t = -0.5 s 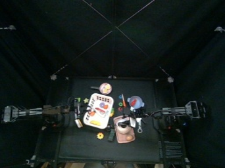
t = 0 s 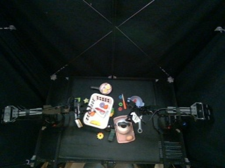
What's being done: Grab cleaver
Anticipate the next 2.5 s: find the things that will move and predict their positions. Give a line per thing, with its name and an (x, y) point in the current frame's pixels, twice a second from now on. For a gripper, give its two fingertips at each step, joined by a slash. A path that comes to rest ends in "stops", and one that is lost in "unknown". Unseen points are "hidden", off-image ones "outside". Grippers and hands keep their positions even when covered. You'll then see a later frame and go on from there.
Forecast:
right gripper: (126, 110)/(127, 120) (130, 105)/(134, 116) (136, 110)/(138, 122) (137, 113)/(140, 123) (140, 116)/(141, 122) (139, 118)/(140, 120)

